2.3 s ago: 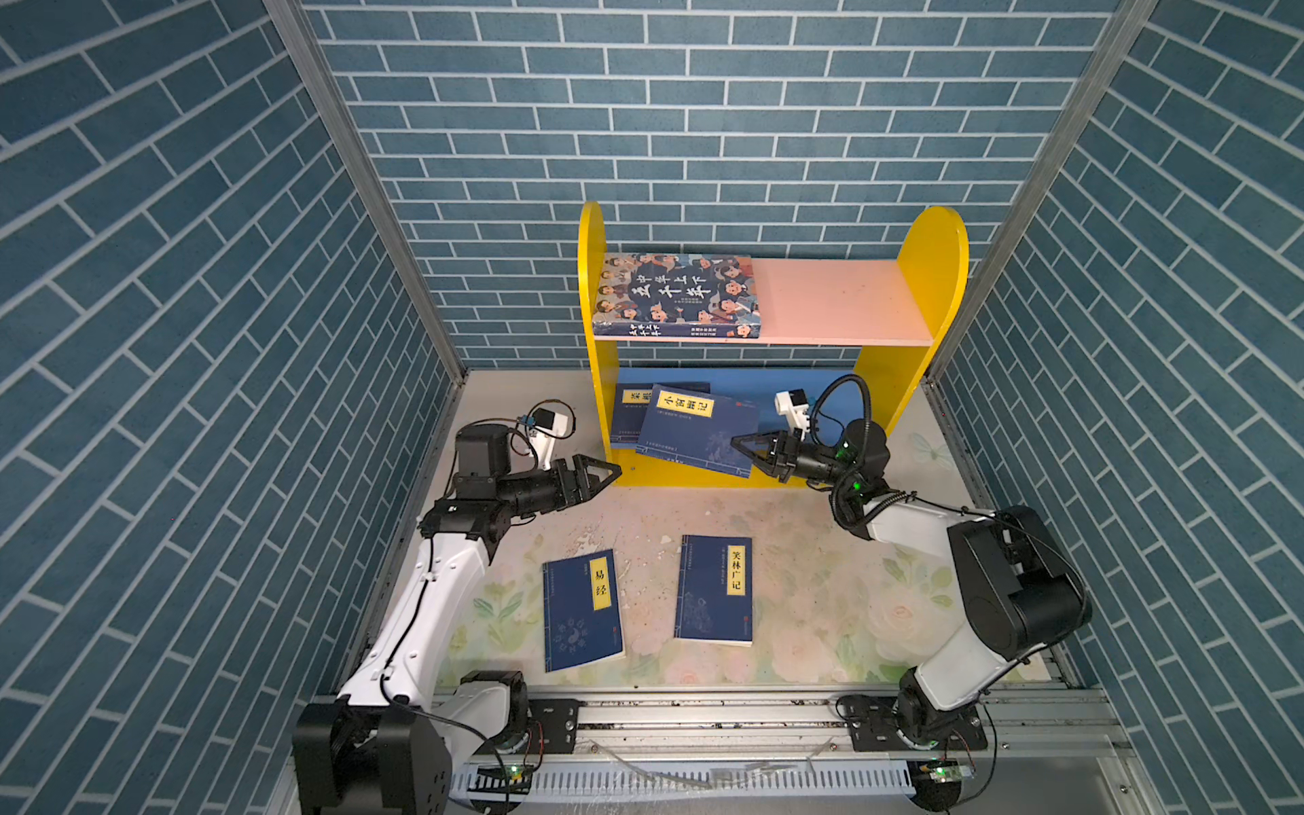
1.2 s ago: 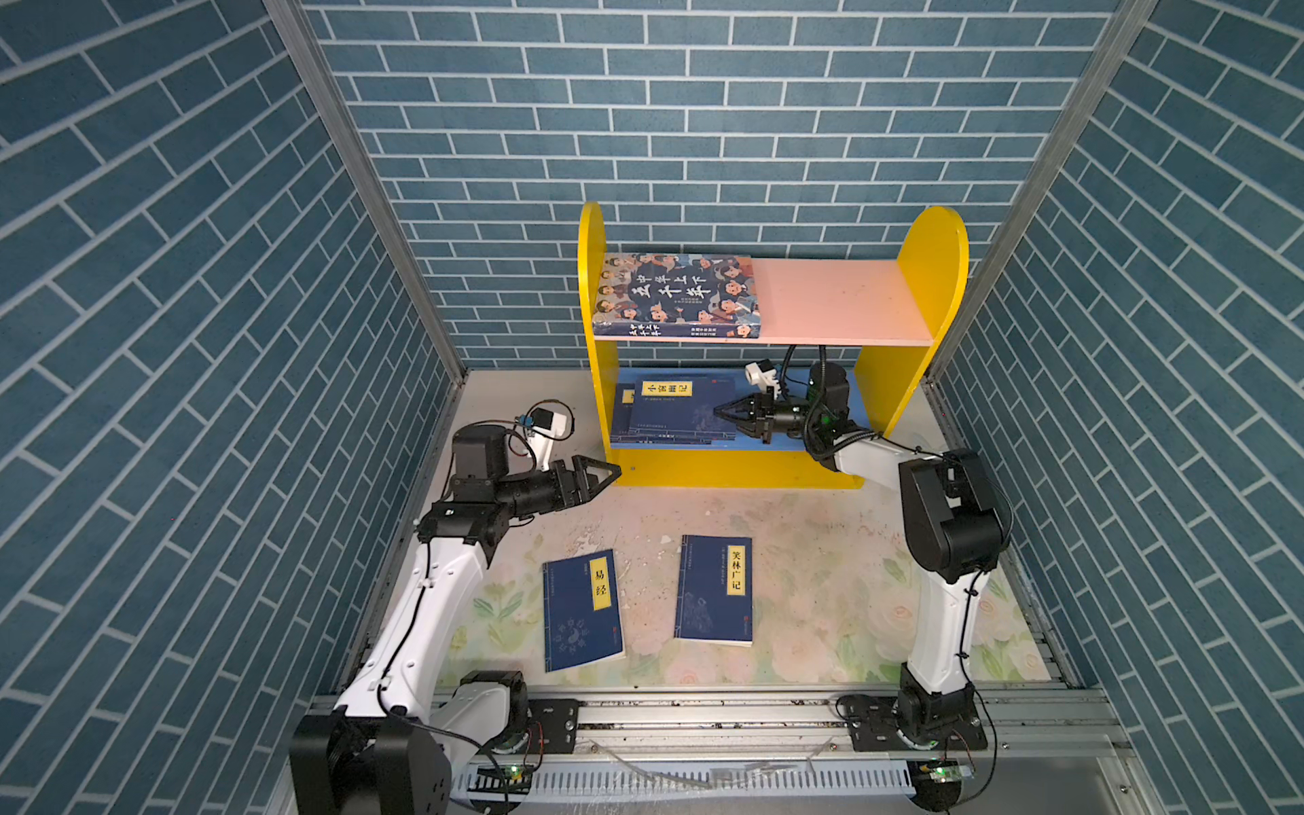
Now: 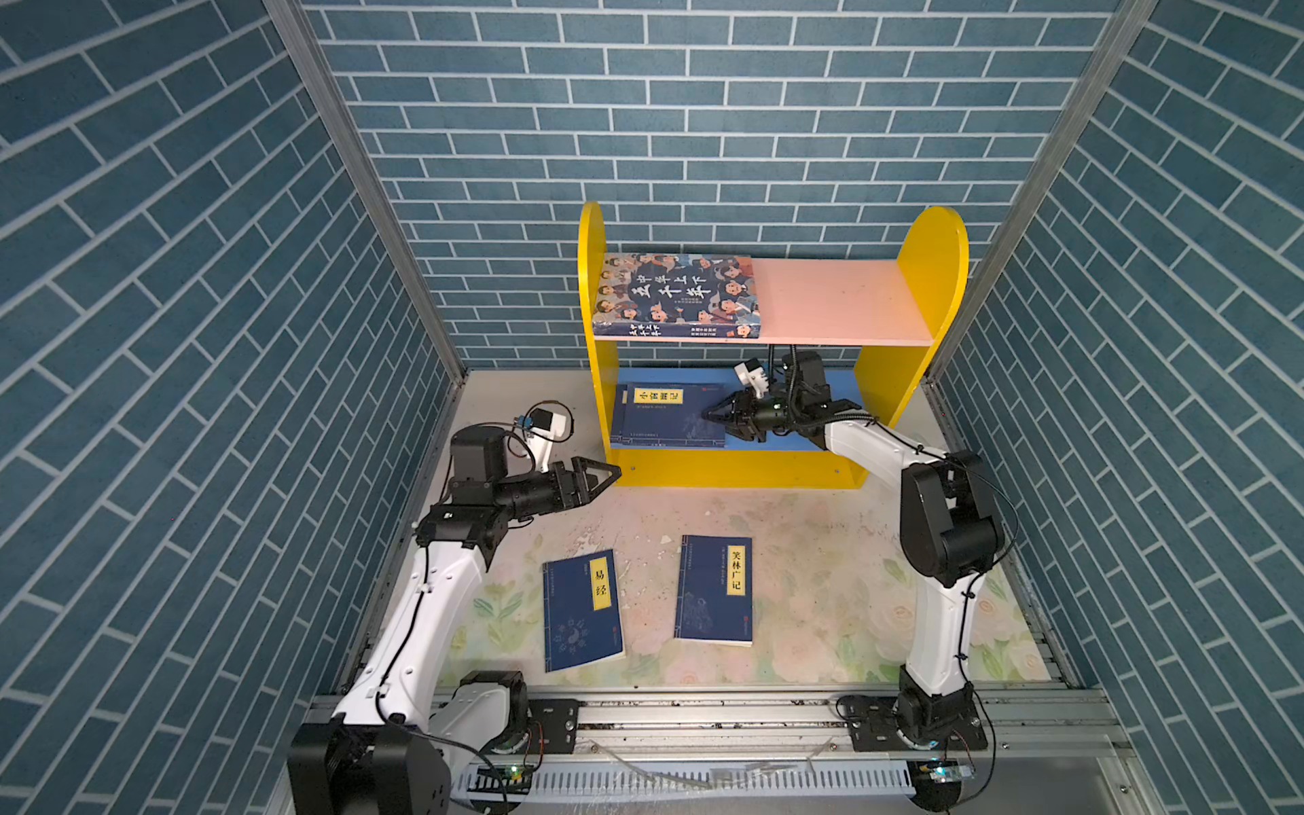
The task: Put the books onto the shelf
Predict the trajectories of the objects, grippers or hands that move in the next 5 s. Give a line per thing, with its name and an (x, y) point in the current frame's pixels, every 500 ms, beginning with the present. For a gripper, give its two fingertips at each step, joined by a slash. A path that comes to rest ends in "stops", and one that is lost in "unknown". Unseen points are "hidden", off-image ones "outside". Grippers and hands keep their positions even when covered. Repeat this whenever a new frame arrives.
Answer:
robot's left gripper: (598, 478)/(619, 471) (597, 478)/(619, 471) (595, 477)/(616, 470) (594, 479)/(616, 472) (593, 479)/(615, 473) (593, 478)/(615, 472) (593, 478)/(615, 472) (593, 480)/(615, 473) (572, 486)/(603, 480) (570, 498)/(600, 485) (595, 515)/(621, 501)
robot's right gripper: (704, 414)/(710, 422) (712, 422)/(714, 423) (711, 411)/(712, 413) (706, 409)/(708, 410) (696, 410)/(697, 411) (696, 411)/(697, 412) (696, 414)/(698, 416) (697, 409)/(707, 416) (712, 412)/(723, 419) (736, 446)/(748, 454) (766, 532)/(782, 537)

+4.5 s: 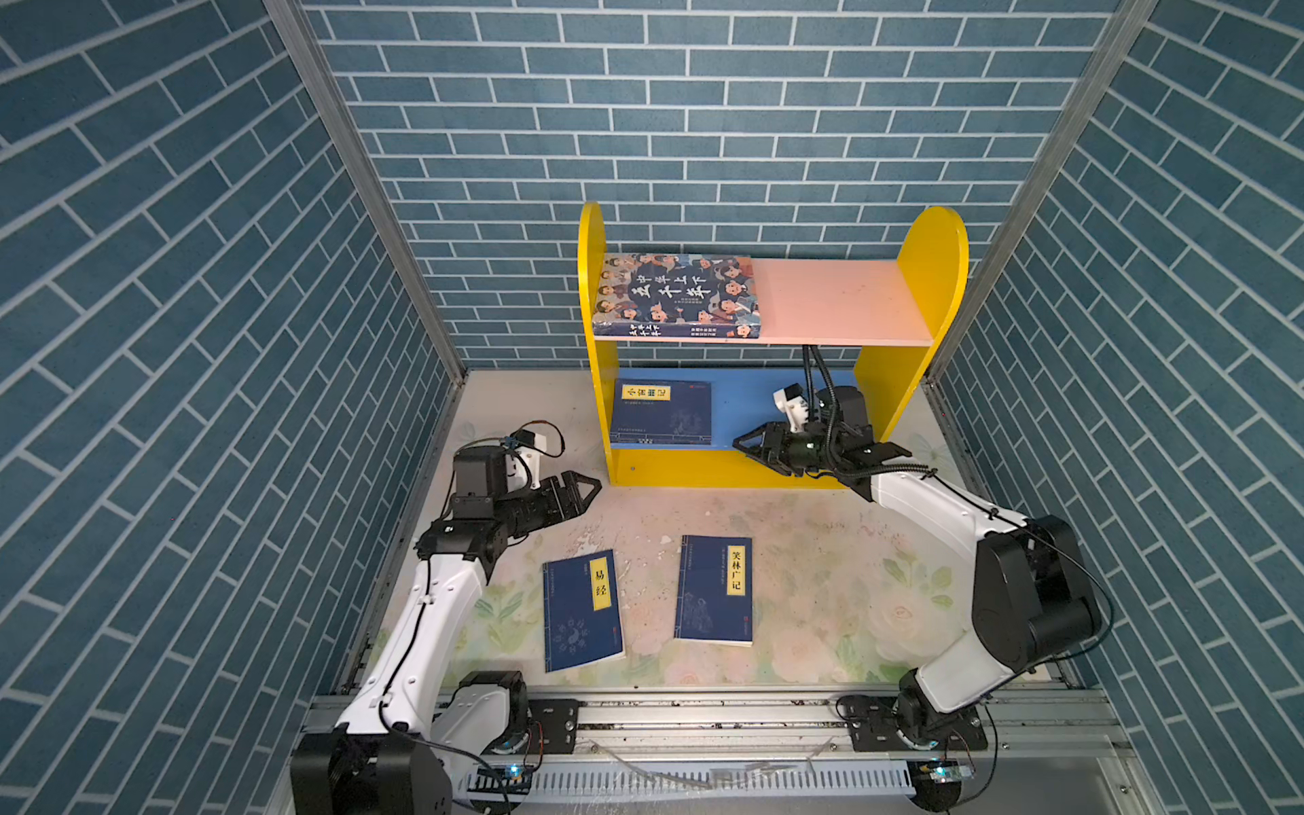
robot's left gripper: (569, 496)/(599, 484) (593, 513)/(619, 499) (590, 484)/(618, 476) (563, 454)/(595, 456) (590, 493)/(616, 488) (651, 549)/(675, 546) (661, 575)/(686, 572) (682, 582)/(704, 580) stops
robot's right gripper: (734, 443)/(746, 450) (765, 524)/(781, 528) (764, 536)/(775, 541) (732, 482)/(736, 484) (745, 508)/(758, 513) (762, 591)/(781, 601) (748, 591)/(767, 602) (741, 590)/(756, 598) (747, 589)/(749, 590) stops

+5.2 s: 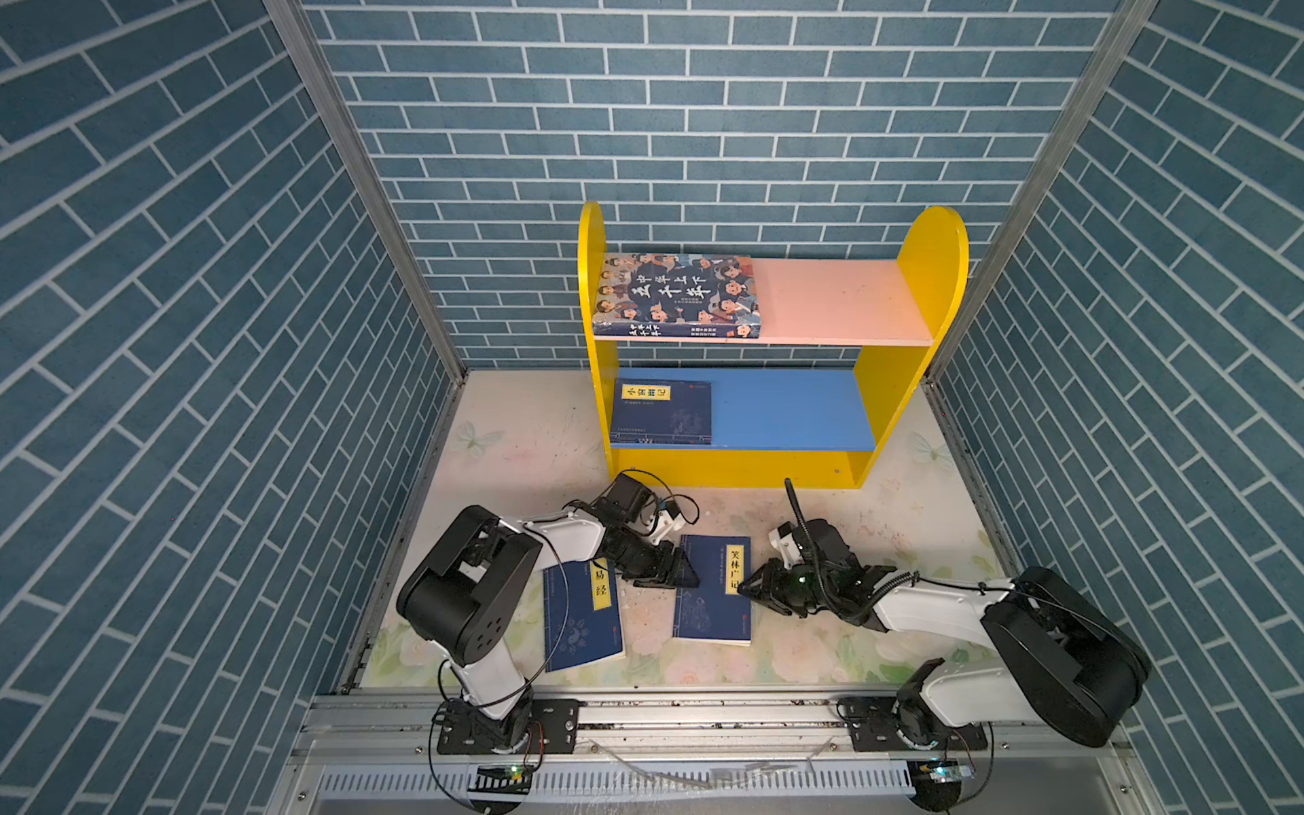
dark blue book with yellow label: (713, 589) (711, 587) (711, 575) (709, 565) (707, 557) (699, 552) (700, 548) (702, 545) (702, 542) (697, 544) (691, 552)
robot's left gripper: (677, 585)/(698, 585) (674, 584)/(699, 585) (654, 558)/(678, 559) (659, 560)/(683, 557) (677, 554)/(693, 544) (686, 545)/(688, 543) (685, 537)/(687, 536) (688, 537)/(689, 536) (689, 530)/(690, 529) (679, 527)/(685, 522) (656, 515)/(662, 505)
robot's right gripper: (738, 590)/(746, 595) (739, 586)/(741, 587) (735, 568)/(737, 569) (736, 560)/(737, 561) (733, 552)/(735, 553) (729, 552)/(730, 553) (733, 534)/(745, 545) (722, 533)/(726, 541) (715, 545)/(716, 550) (712, 555)/(712, 555) (704, 556)/(704, 557)

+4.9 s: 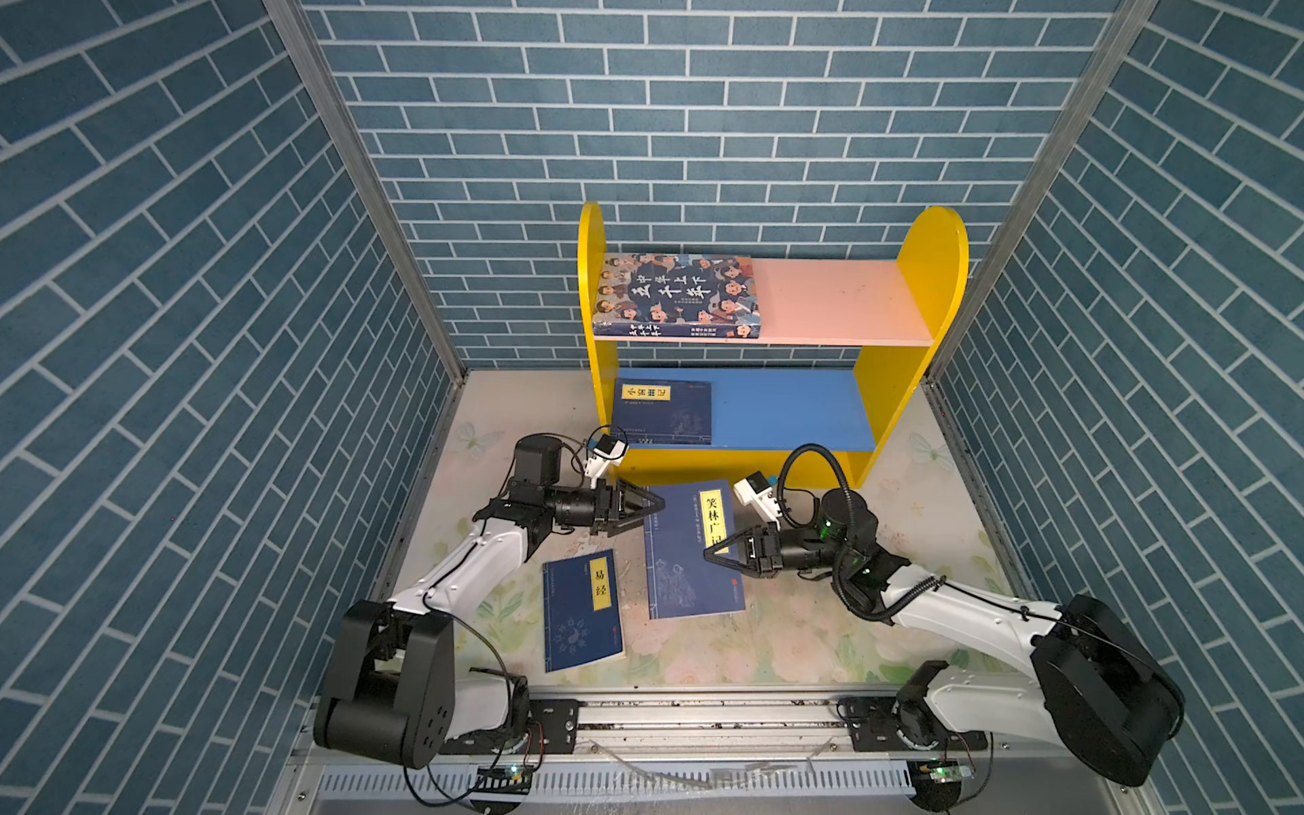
dark blue book with yellow label: (693, 550) (686, 553) (685, 536) (687, 494) (689, 468) (689, 465) (689, 465) (684, 465) (687, 480) (692, 491) (694, 491)
robot's left gripper: (654, 515)/(662, 504) (669, 521)/(670, 519) (666, 502)/(667, 501) (665, 463)/(667, 461) (665, 438)/(667, 436) (663, 439)/(665, 437) (662, 436)/(663, 433) (656, 444)/(657, 442) (620, 472)/(635, 455) (648, 499)/(655, 488) (668, 503)/(670, 501)
robot's right gripper: (705, 555)/(705, 556) (698, 560)/(698, 561) (726, 530)/(730, 541) (762, 529)/(762, 539) (737, 535)/(743, 548) (716, 515)/(717, 525) (704, 509)/(705, 518) (689, 499)/(689, 500) (712, 507)/(712, 507) (724, 544)/(725, 544) (725, 546)/(726, 547)

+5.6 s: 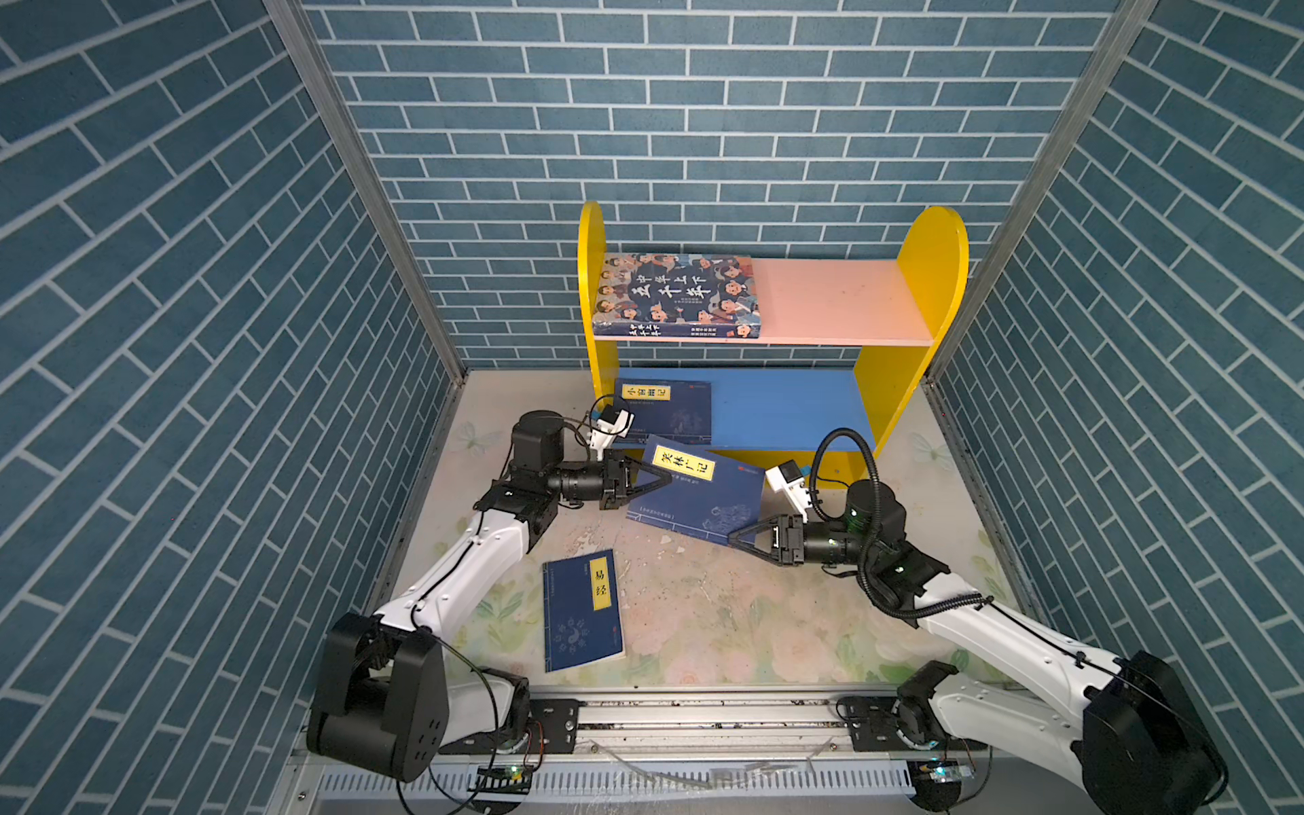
dark blue book with yellow label: (697, 491) (697, 485) (705, 477) (715, 448) (708, 423) (695, 411) (687, 405) stops
robot's left gripper: (669, 479)/(670, 478) (668, 473)/(669, 472) (654, 472)/(660, 463) (624, 468)/(639, 458) (619, 468)/(635, 458) stops
robot's right gripper: (730, 536)/(732, 539) (730, 517)/(730, 517) (730, 509)/(730, 509) (745, 479)/(746, 480) (728, 450)/(729, 452) (713, 428)/(713, 430) (708, 423)/(709, 425) (705, 423)/(709, 429) (710, 424)/(721, 433) (716, 422)/(724, 428) (717, 417)/(719, 419)

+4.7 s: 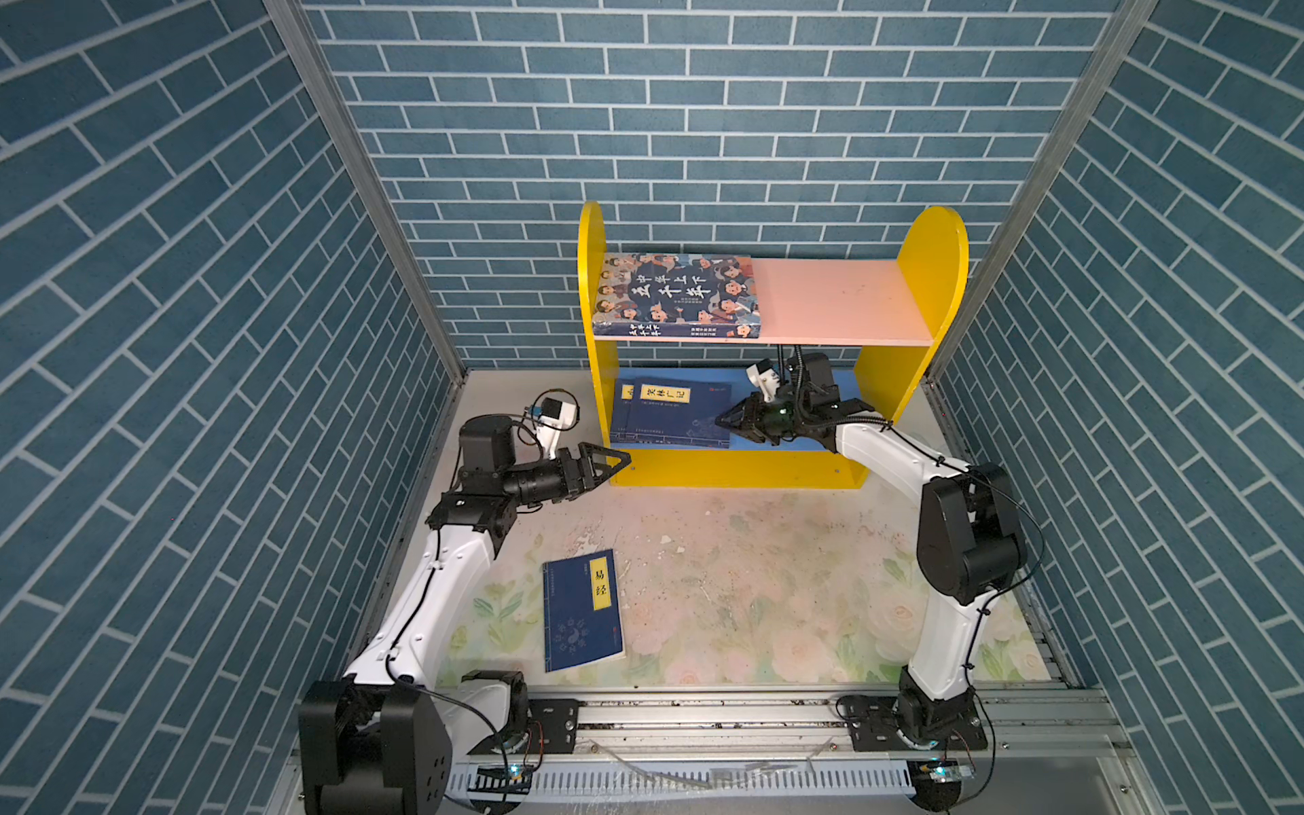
robot's left gripper: (611, 468)/(628, 458) (611, 469)/(628, 459) (611, 468)/(628, 459) (610, 468)/(628, 458) (610, 468)/(628, 458) (610, 468)/(627, 458) (610, 469)/(627, 460) (610, 469)/(627, 460) (607, 470)/(626, 460) (547, 493)/(581, 477) (529, 541)/(569, 518)
robot's right gripper: (717, 421)/(721, 423) (717, 417)/(719, 418) (710, 412)/(712, 414) (703, 417)/(705, 418) (701, 414)/(703, 416) (699, 414)/(701, 416) (693, 411)/(705, 417) (701, 411)/(715, 417) (712, 417)/(727, 423) (734, 445)/(749, 451) (751, 493)/(766, 497)

